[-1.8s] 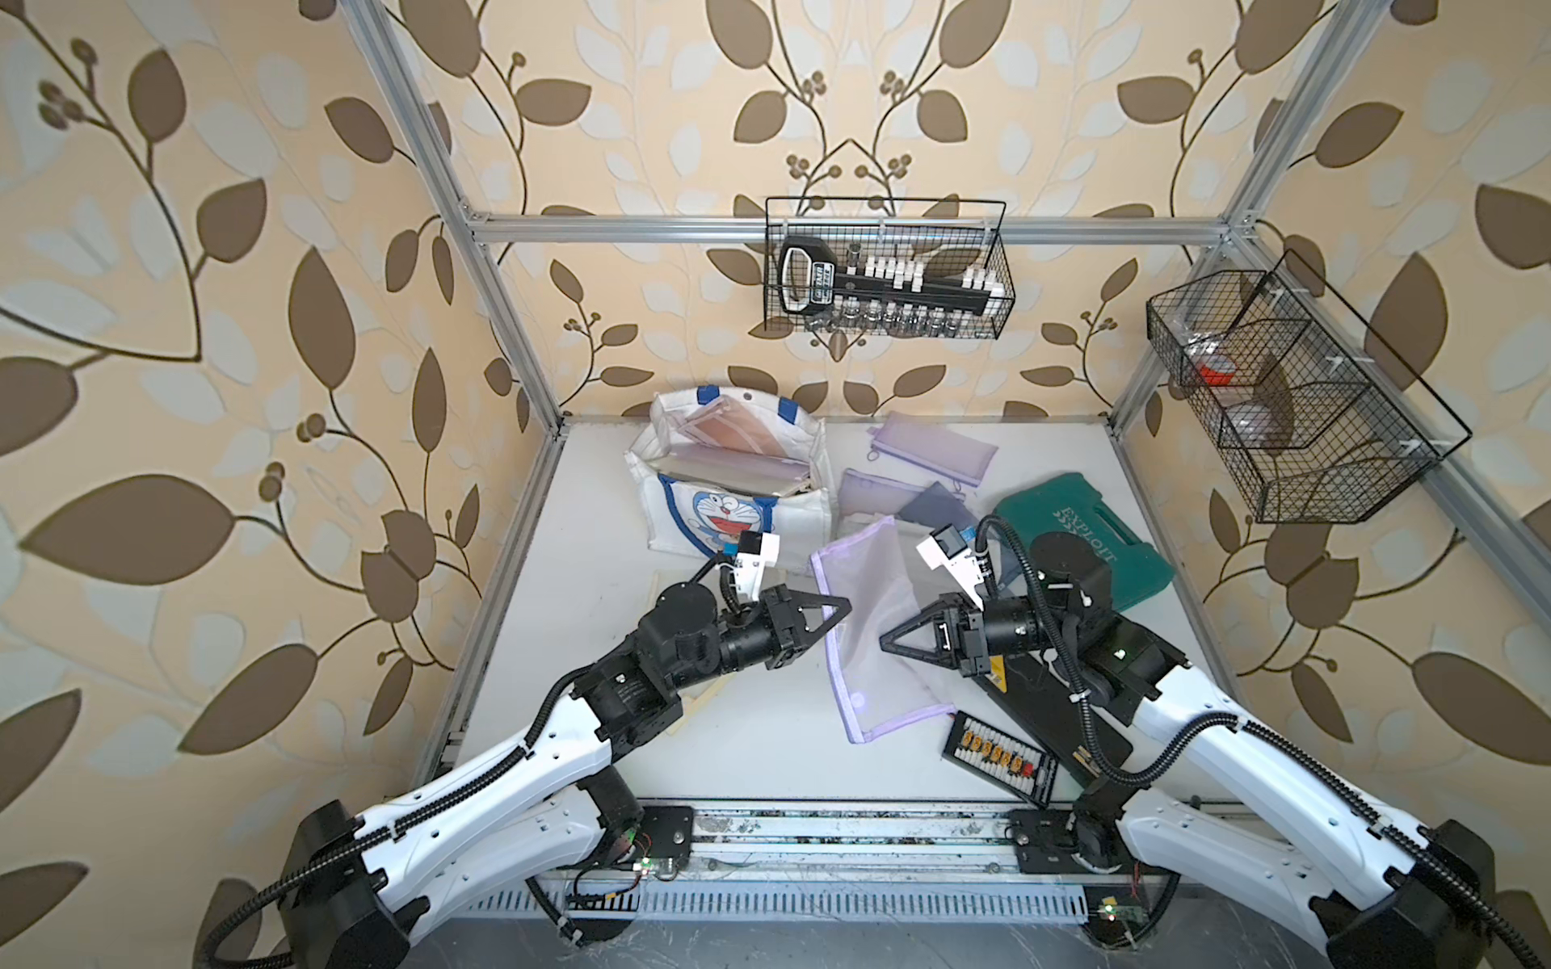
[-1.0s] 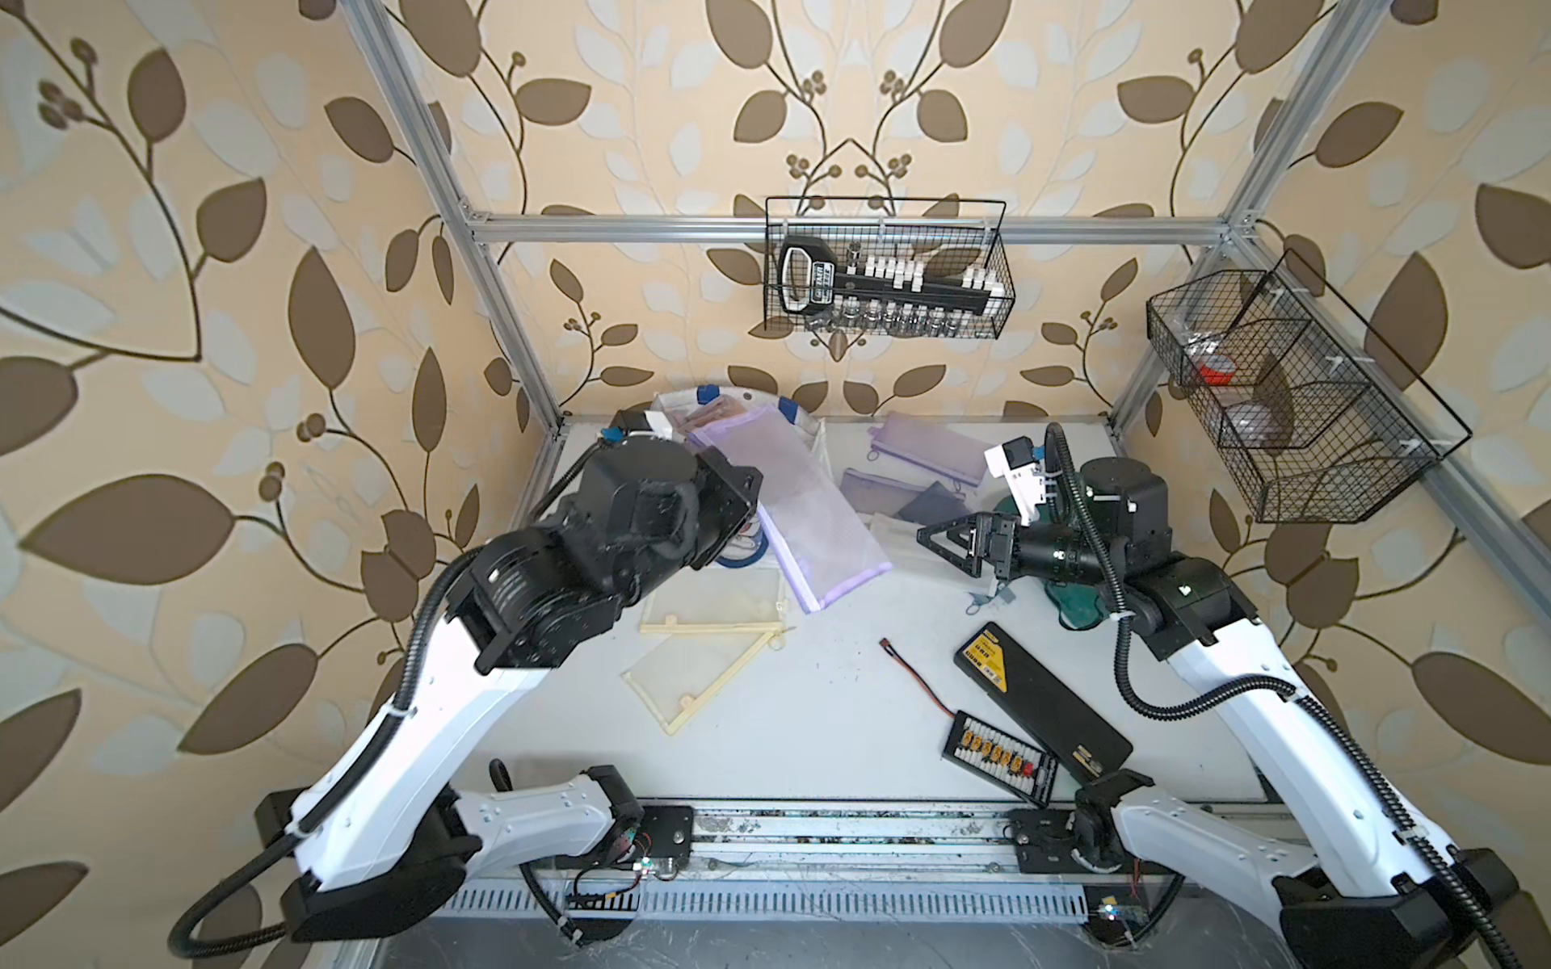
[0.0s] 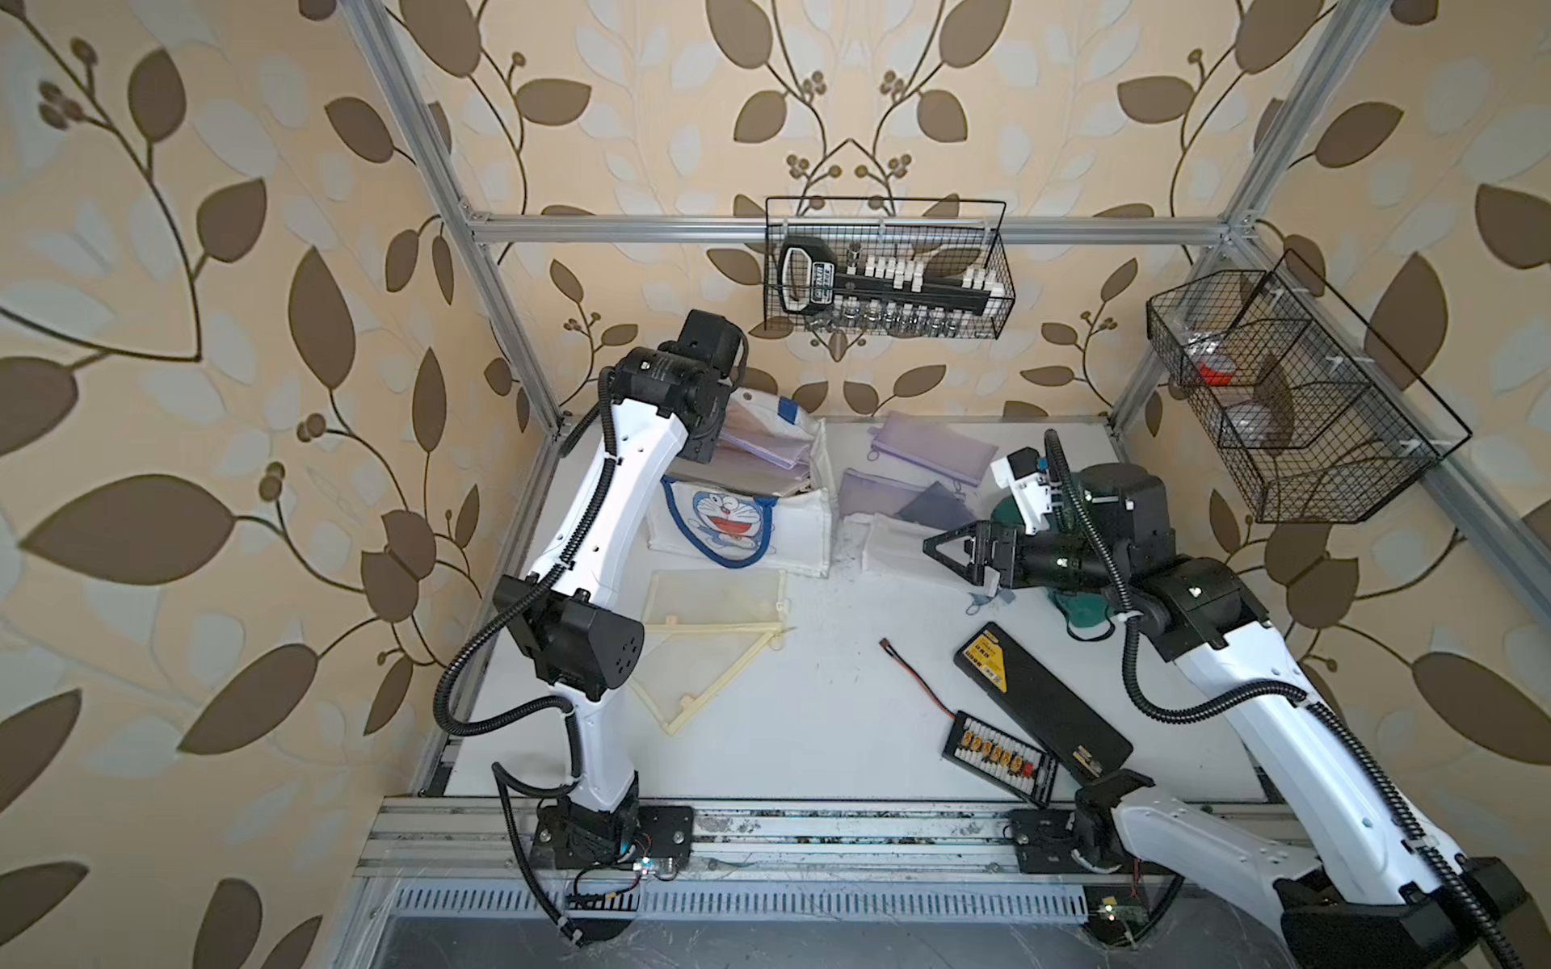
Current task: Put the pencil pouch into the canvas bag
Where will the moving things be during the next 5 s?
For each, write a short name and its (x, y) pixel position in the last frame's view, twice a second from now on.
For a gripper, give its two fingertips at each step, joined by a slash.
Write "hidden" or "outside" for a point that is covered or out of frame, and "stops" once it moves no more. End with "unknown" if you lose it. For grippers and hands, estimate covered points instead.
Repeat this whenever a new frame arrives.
pale yellow mesh pouch: (713, 598) (713, 598) (713, 598) (713, 598) (713, 598) (713, 598) (737, 619) (795, 673) (795, 673) (799, 674) (819, 678)
pale yellow mesh pouch: (700, 664) (700, 664) (700, 664) (700, 664) (700, 664) (700, 664) (717, 683) (763, 739) (763, 739) (766, 735) (780, 713)
robot's left gripper: (699, 430)/(699, 429) (690, 452)/(690, 450) (700, 468)/(712, 439) (674, 520)/(719, 467) (623, 624)/(673, 577) (633, 608)/(671, 567) (657, 633)/(679, 602) (714, 687)/(739, 656) (717, 684)/(759, 647) (742, 731)/(778, 691) (765, 712)/(788, 677)
robot's right gripper: (926, 546)/(963, 547) (924, 546)/(962, 547) (925, 546)/(962, 547) (925, 549)/(963, 551) (921, 565)/(962, 567) (926, 576)/(967, 579) (923, 577)/(964, 582) (910, 609)/(947, 621) (889, 638)/(927, 648) (834, 629)/(868, 631) (822, 647)/(844, 646)

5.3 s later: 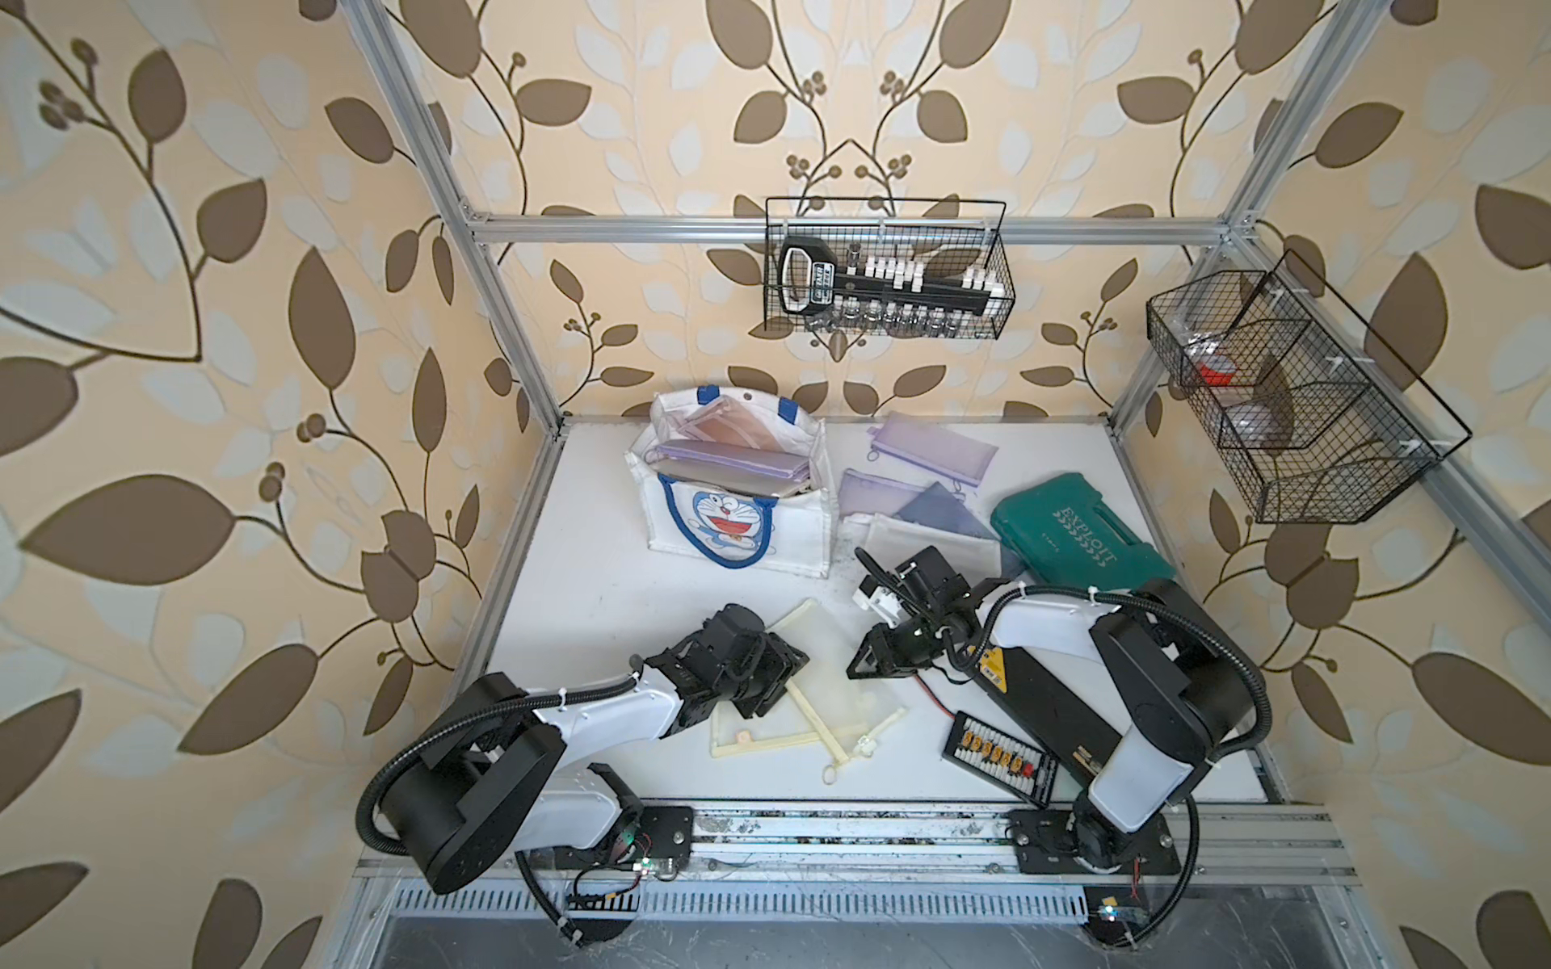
pale yellow mesh pouch: (831, 681) (851, 664) (849, 615) (848, 596) (785, 507) (735, 438) (738, 445) (738, 460) stops
robot's left gripper: (787, 685)/(806, 659) (812, 668)/(821, 658) (804, 642)/(840, 614) (829, 595)/(842, 587) (805, 558)/(806, 558) (718, 417)/(719, 415) (713, 423)/(714, 422) (721, 454)/(725, 441) (716, 485)/(744, 438) (718, 576)/(760, 531) (721, 744)/(762, 697)
robot's right gripper: (848, 674)/(859, 673) (855, 662)/(856, 662) (861, 614)/(862, 614) (855, 600)/(855, 599) (874, 539)/(889, 536) (899, 510)/(943, 504) (911, 534)/(955, 529) (907, 532)/(951, 527) (905, 540)/(949, 536) (856, 606)/(896, 594) (791, 664)/(824, 648)

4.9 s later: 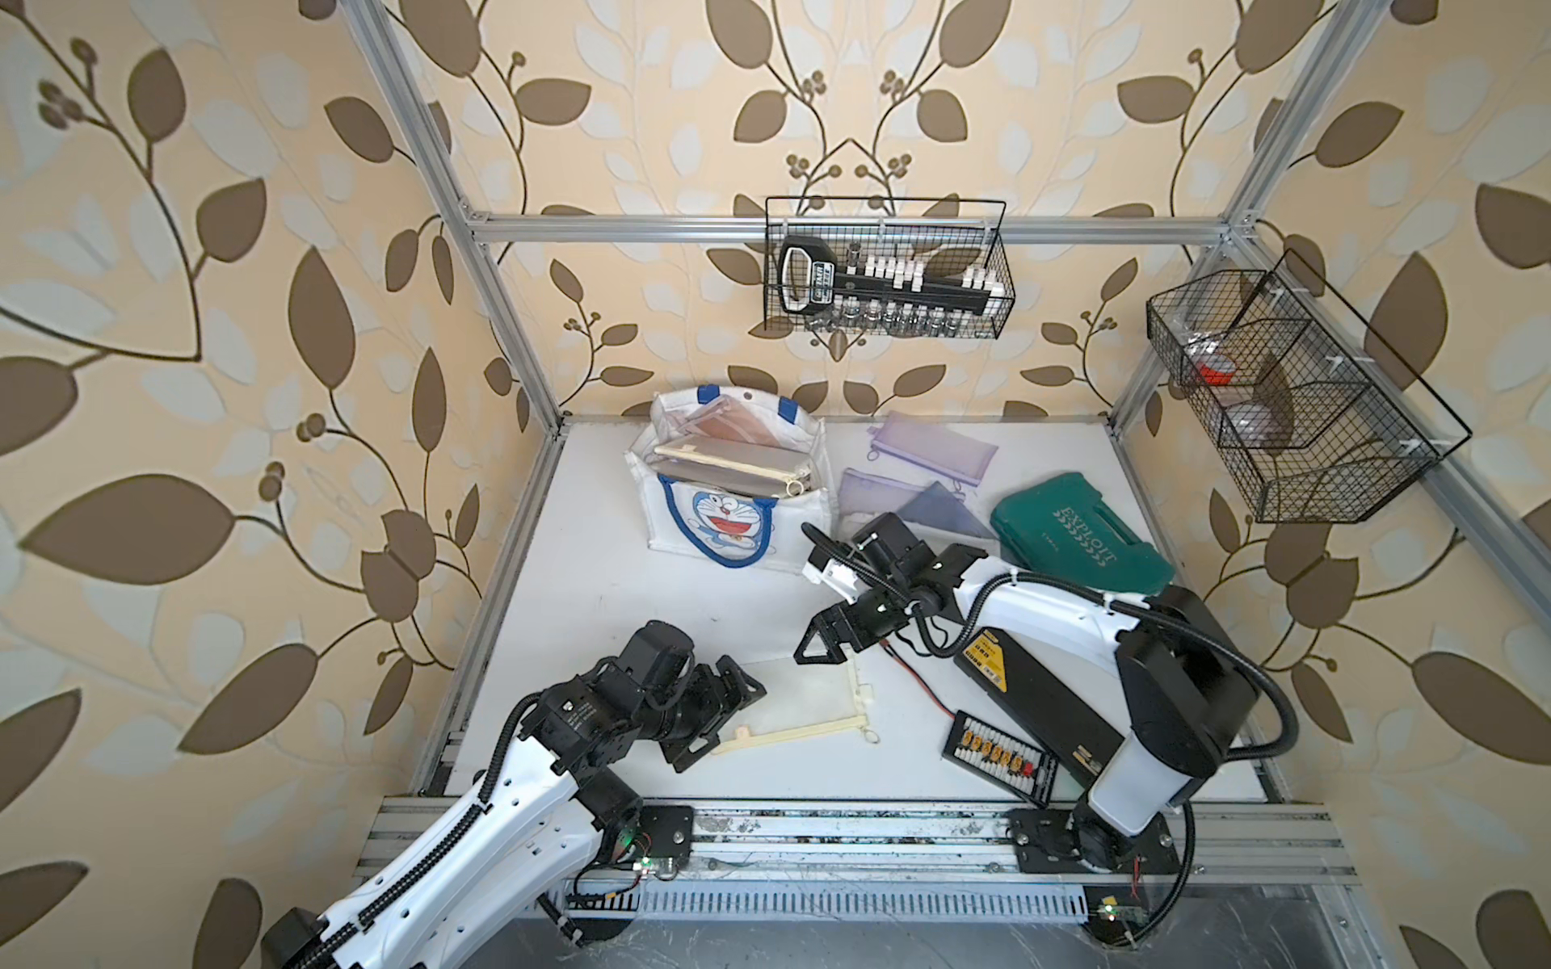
pale yellow mesh pouch: (788, 700) (788, 700) (817, 719) (843, 718) (852, 669) (851, 629) (847, 613) (819, 568) (767, 490) (734, 454) (734, 458)
robot's left gripper: (720, 736)/(762, 691) (733, 765)/(773, 716) (750, 734)/(781, 689) (781, 700)/(808, 667) (784, 672)/(814, 646) (794, 629)/(826, 624) (820, 611)/(837, 611) (805, 593)/(806, 593) (756, 483)/(757, 482) (711, 430)/(711, 429) (731, 443)/(732, 442)
robot's right gripper: (798, 657)/(831, 640) (773, 660)/(805, 645) (795, 685)/(821, 673) (822, 698)/(837, 693) (840, 654)/(841, 653) (849, 602)/(849, 601) (847, 583)/(847, 583) (853, 537)/(861, 539) (881, 496)/(915, 490) (901, 497)/(938, 490) (900, 502)/(939, 495)

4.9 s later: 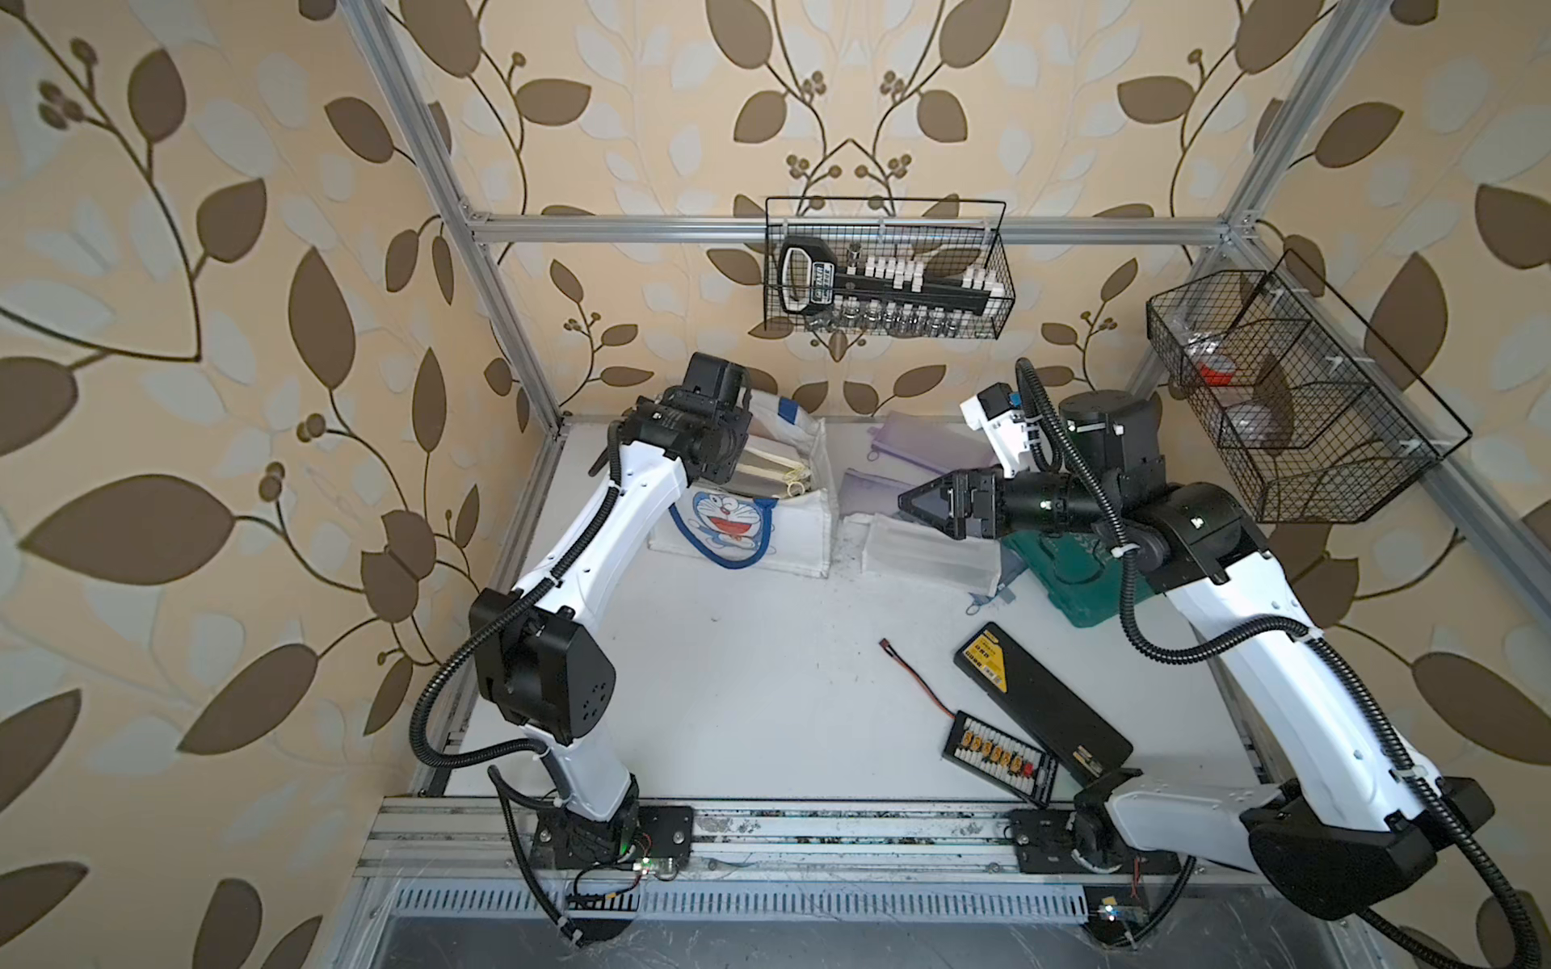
white mesh pouch: (931, 555) (931, 555) (931, 555) (930, 557) (927, 568) (919, 581) (901, 602) (897, 618) stops
blue-grey mesh pouch: (950, 533) (950, 533) (950, 533) (950, 534) (952, 538) (950, 544) (937, 564) (921, 584) stops
robot's left gripper: (728, 441)/(728, 439) (729, 455)/(743, 422) (723, 485)/(747, 438) (742, 578)/(777, 544) (747, 600)/(782, 571) (789, 649)/(830, 629) (814, 656)/(861, 634) (823, 645)/(866, 624) (853, 640)/(874, 627) (865, 635)/(866, 634) (869, 626)/(870, 626)
robot's right gripper: (901, 501)/(939, 494) (908, 499)/(948, 494) (914, 499)/(956, 502) (893, 488)/(935, 497) (907, 536)/(951, 545) (916, 571)/(961, 581) (878, 610)/(918, 617) (915, 570)/(949, 587) (911, 594)/(945, 611) (916, 591)/(947, 604) (920, 576)/(944, 587)

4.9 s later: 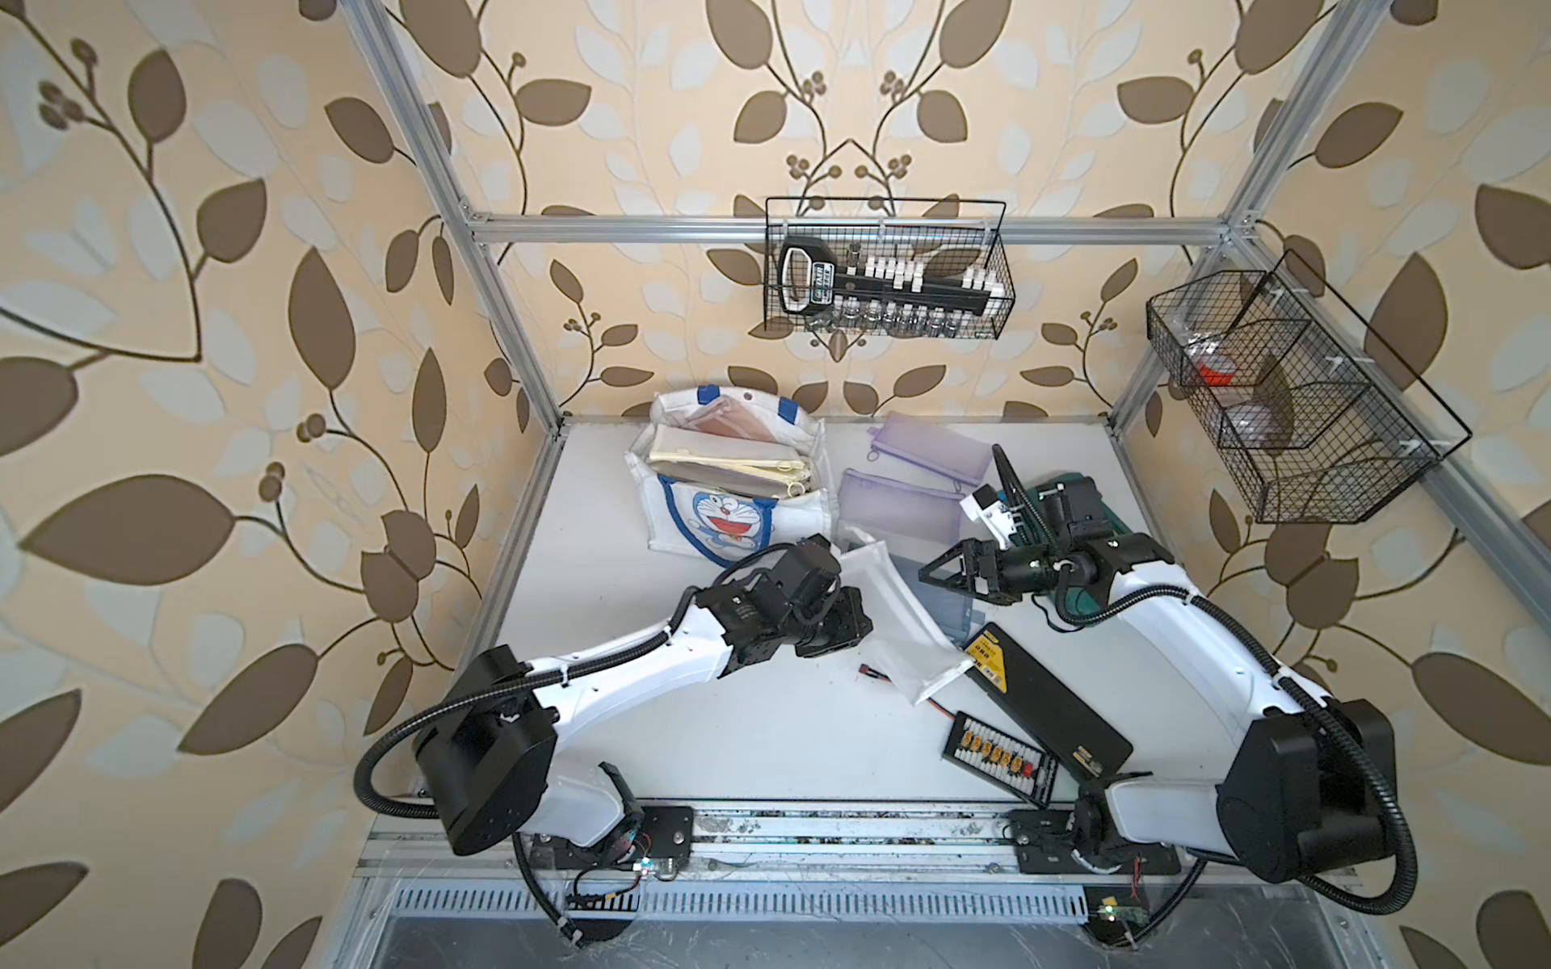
white mesh pouch: (902, 620) (900, 614) (885, 613) (863, 504) (792, 412) (739, 395) (720, 429) (717, 438) (717, 443) (722, 446) (736, 437)
robot's left gripper: (870, 627)/(871, 626) (863, 619)/(864, 619) (846, 626)/(847, 626) (779, 652)/(833, 642) (715, 708)/(767, 685) (647, 737)/(699, 703) (629, 730)/(684, 697) (614, 685)/(671, 653) (582, 606)/(639, 573) (648, 474)/(692, 447) (666, 449)/(693, 433)
robot's right gripper: (921, 575)/(945, 585) (903, 585)/(917, 589) (882, 594)/(883, 594) (870, 493)/(871, 492) (800, 396)/(801, 394) (734, 382)/(736, 380) (723, 416)/(724, 414) (721, 439)/(728, 422) (715, 462)/(741, 416) (754, 483)/(801, 432) (875, 472)/(934, 431)

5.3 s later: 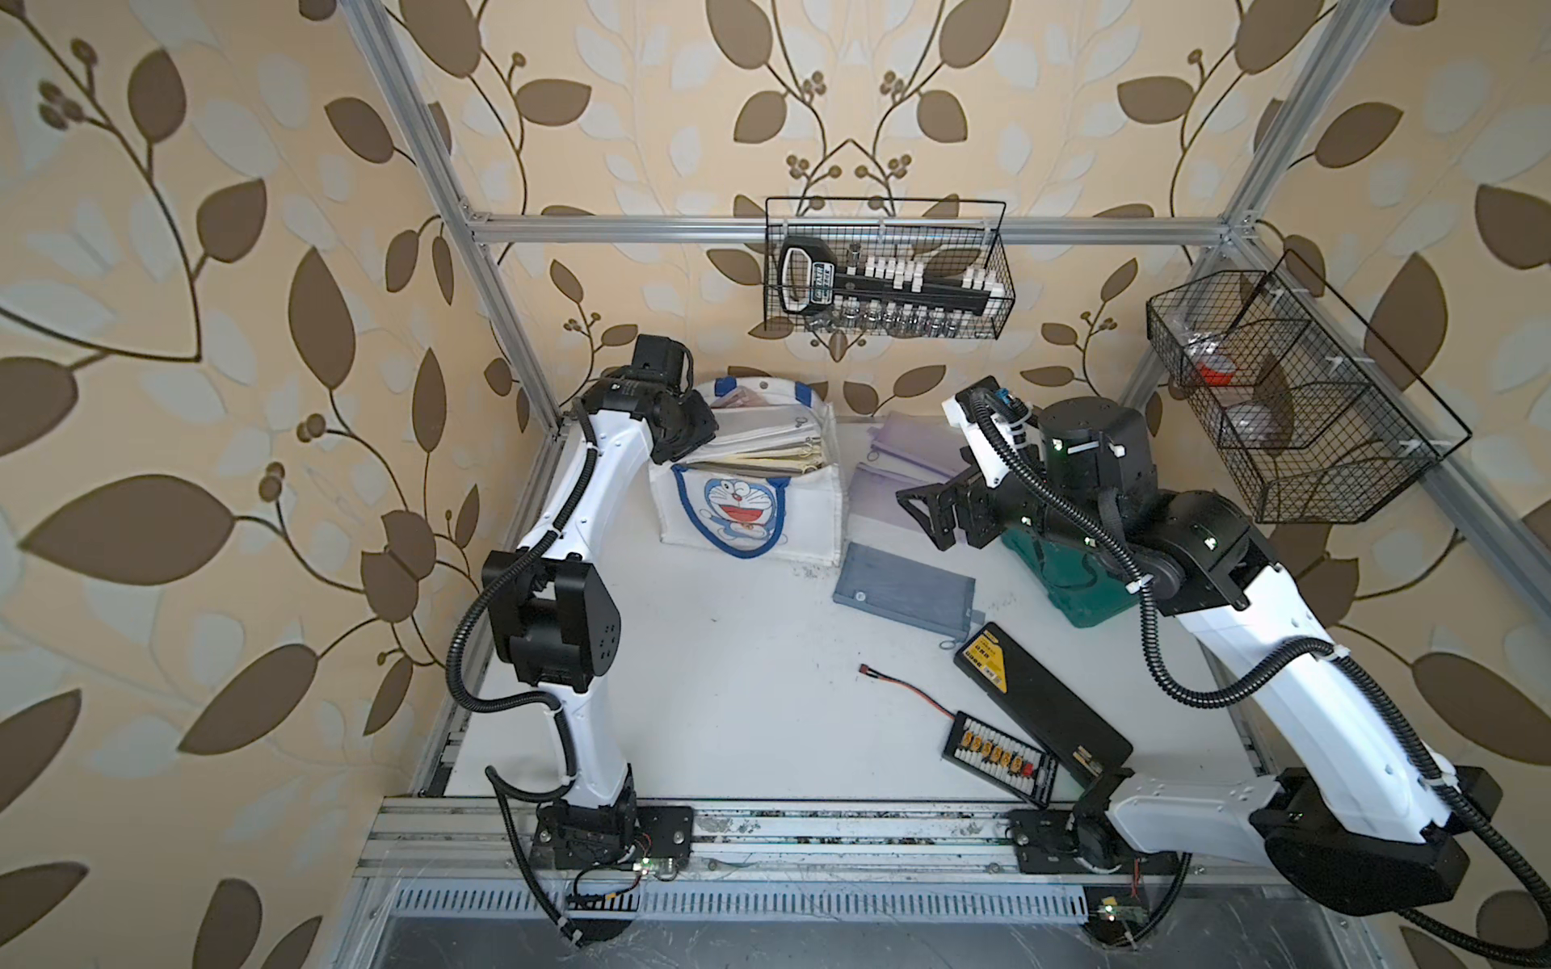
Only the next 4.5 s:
blue-grey mesh pouch: (904, 591) (904, 591) (904, 591) (904, 591) (904, 591) (904, 591) (902, 596) (888, 619) (865, 657) (875, 663)
robot's left gripper: (695, 441)/(710, 432) (681, 448)/(716, 433) (693, 425)/(732, 416) (722, 459)/(757, 453) (717, 452)/(765, 444) (742, 471)/(804, 468) (746, 643)/(800, 629) (765, 675)/(810, 651) (793, 676)/(826, 654) (835, 671)/(862, 649)
robot's right gripper: (900, 496)/(959, 457) (915, 502)/(975, 467) (910, 509)/(968, 474) (909, 531)/(966, 497) (940, 534)/(996, 521) (915, 545)/(963, 542) (904, 558)/(947, 559) (886, 605)/(922, 604) (865, 641)/(894, 639) (862, 662)/(889, 659)

